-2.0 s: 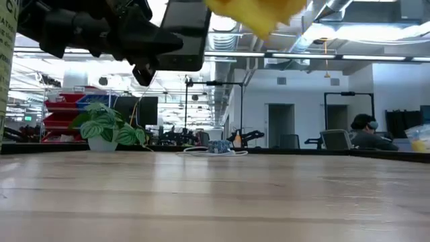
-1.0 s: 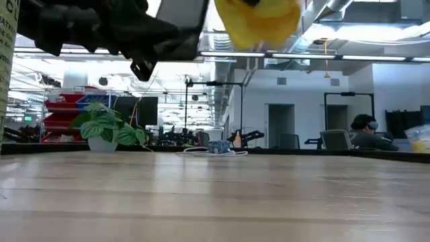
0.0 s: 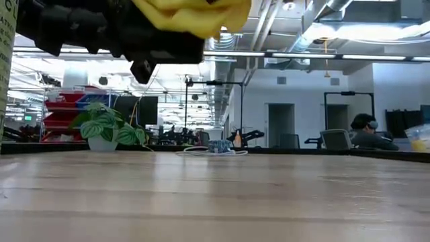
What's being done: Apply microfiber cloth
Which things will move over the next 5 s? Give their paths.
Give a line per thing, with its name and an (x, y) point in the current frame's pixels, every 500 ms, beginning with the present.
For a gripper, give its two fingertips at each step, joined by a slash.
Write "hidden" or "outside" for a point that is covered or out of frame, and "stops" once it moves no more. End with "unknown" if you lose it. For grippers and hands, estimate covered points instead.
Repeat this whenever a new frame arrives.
black smartphone: (183, 32) (177, 29) (180, 33) (169, 28) (138, 26) (148, 27) (157, 28) (135, 40) (160, 47) (185, 55) (201, 62)
yellow microfiber cloth: (193, 3) (261, 27) (302, 91) (284, 148) (281, 151) stops
left gripper: (181, 41)/(179, 48) (176, 38)/(173, 45) (178, 44)/(175, 50) (166, 34)/(165, 41) (132, 24)/(137, 33) (136, 28)/(141, 37) (140, 32)/(145, 42) (120, 37)/(139, 59) (143, 47)/(153, 63) (166, 56)/(166, 66) (183, 66)/(177, 72)
right gripper: (208, 3)/(214, 2) (237, 27)/(244, 24) (249, 72)/(256, 68) (236, 102)/(243, 94) (233, 33)/(241, 21) (210, 42)/(211, 12) (187, 51)/(181, 3) (146, 32)/(153, 20) (179, 39)/(184, 28) (212, 47)/(215, 37) (230, 56)/(232, 47)

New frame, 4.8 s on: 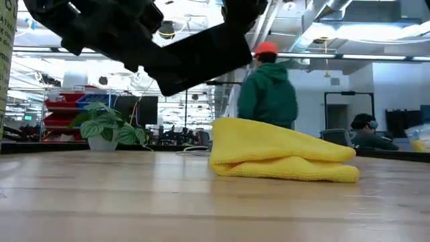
black smartphone: (200, 59) (202, 67) (216, 89) (215, 95) (217, 96) (218, 97) (175, 88) (151, 87) (150, 86) (160, 77) (171, 67)
yellow microfiber cloth: (281, 151) (281, 151) (281, 151) (281, 151) (281, 151) (281, 151) (281, 151) (281, 154) (270, 157) (251, 130) (230, 96)
left gripper: (180, 62)/(175, 69) (188, 73)/(181, 76) (206, 91)/(196, 86) (200, 93)/(193, 89) (197, 96)/(191, 95) (195, 99)/(189, 101) (167, 99)/(159, 102) (141, 101)/(135, 104) (142, 95)/(137, 100) (153, 83)/(148, 89) (164, 69)/(160, 76)
right gripper: (232, 51)/(234, 42) (227, 65)/(230, 55) (236, 76)/(240, 68) (236, 81)/(240, 73) (237, 81)/(240, 73) (237, 81)/(241, 73) (251, 81)/(248, 77) (257, 134)/(265, 123) (240, 161)/(248, 154) (224, 128)/(232, 124) (210, 83)/(218, 81)

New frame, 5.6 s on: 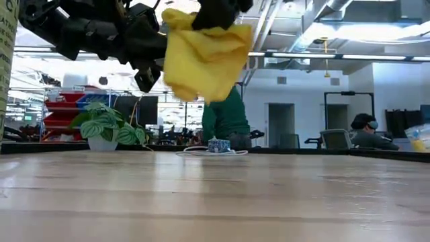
black smartphone: (185, 55) hidden hidden hidden hidden hidden hidden (183, 28) (185, 28) (184, 28) (182, 27)
yellow microfiber cloth: (205, 56) (201, 61) (197, 67) (193, 73) (194, 64) (195, 55) (210, 36) (215, 22) (200, 18) (203, 14) (223, 6)
left gripper: (177, 52)/(174, 60) (179, 47)/(177, 54) (182, 41)/(180, 48) (185, 35)/(183, 42) (186, 30)/(184, 37) (187, 25)/(185, 33) (186, 28)/(184, 35) (185, 29)/(184, 37) (186, 28)/(185, 36) (185, 30)/(184, 37) (184, 34)/(182, 41)
right gripper: (193, 28)/(202, 28) (192, 32)/(201, 32) (191, 36)/(200, 35) (190, 40)/(198, 39) (187, 31)/(195, 32) (184, 23)/(192, 26) (203, 9)/(212, 11) (218, 0)/(227, 1) outside outside outside

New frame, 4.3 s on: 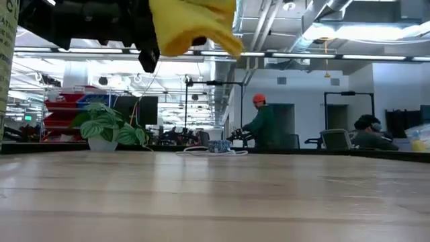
black smartphone: (185, 28) (183, 28) (181, 27) (180, 25) (180, 23) (180, 25) (180, 33) (181, 42) (172, 36) (161, 27) (152, 36)
yellow microfiber cloth: (195, 17) (215, 9) (235, 2) (230, 8) (218, 18) (209, 26) (203, 32) (197, 38) (219, 62) (247, 90) (297, 117)
left gripper: (186, 28)/(185, 36) (185, 33)/(183, 40) (183, 37)/(181, 44) (183, 32)/(181, 39) (183, 25)/(181, 33) (182, 25)/(181, 33) (181, 37)/(179, 44) (180, 49)/(177, 56) (172, 47)/(169, 53) (163, 43)/(160, 48) (153, 50)/(149, 54)
right gripper: outside outside outside outside outside (206, 26)/(212, 23) (199, 24)/(205, 21) (193, 21)/(199, 19) (208, 35)/(215, 33) (229, 53)/(236, 51) (272, 89)/(280, 87)

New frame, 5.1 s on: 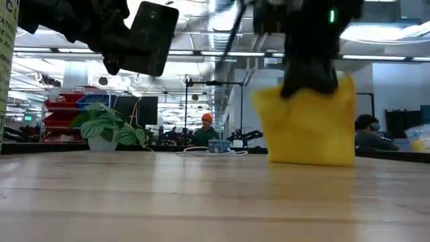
black smartphone: (150, 39) (149, 40) (148, 24) (146, 9) (149, 19) (157, 29) (155, 30) (154, 26) (154, 28) (155, 29) (155, 25)
yellow microfiber cloth: (308, 122) (321, 148) (281, 108) (240, 68) (178, 5) (173, 20) (175, 36) (181, 12) (177, 25) (172, 38) (177, 32)
left gripper: (150, 52)/(146, 56) (150, 54)/(146, 57) (149, 35)/(146, 40) (147, 16)/(145, 22) (152, 22)/(149, 29) (158, 35)/(155, 41) (157, 35)/(154, 42) (155, 30)/(153, 38) (156, 32)/(153, 39) (156, 33)/(153, 40) (157, 29)/(154, 36)
right gripper: (282, 97)/(290, 95) (297, 144)/(304, 141) (262, 86)/(270, 83) (227, 28)/(235, 26) outside outside (162, 4)/(170, 3) outside outside (167, 0)/(175, 0) (165, 0)/(173, 0)

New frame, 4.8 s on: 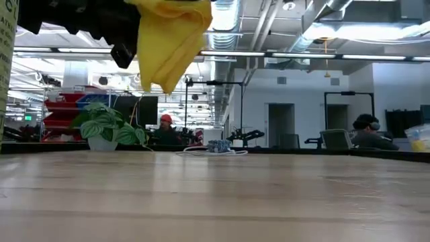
black smartphone: (155, 27) (155, 22) (156, 17) (153, 13) (151, 14) (149, 17) (150, 20) (155, 30) (153, 30) (149, 28) (150, 37)
yellow microfiber cloth: (171, 36) (185, 25) (199, 14) (235, 88) (250, 123) (258, 143) stops
left gripper: (155, 30)/(153, 38) (159, 26)/(156, 33) (162, 22)/(159, 28) (159, 16)/(156, 23) (158, 19)/(155, 26) (158, 25)/(155, 31) (157, 27)/(154, 33) (138, 26)/(144, 39) (120, 12)/(133, 29) (116, 0)/(129, 15) (120, 0)/(132, 17)
right gripper: (165, 0)/(173, 0) outside outside (222, 73)/(230, 69) (210, 40)/(216, 38) (193, 0)/(199, 0) (155, 17)/(157, 5) (151, 25)/(154, 25) (149, 22)/(152, 28) (147, 17)/(150, 24) (153, 28)/(156, 34)

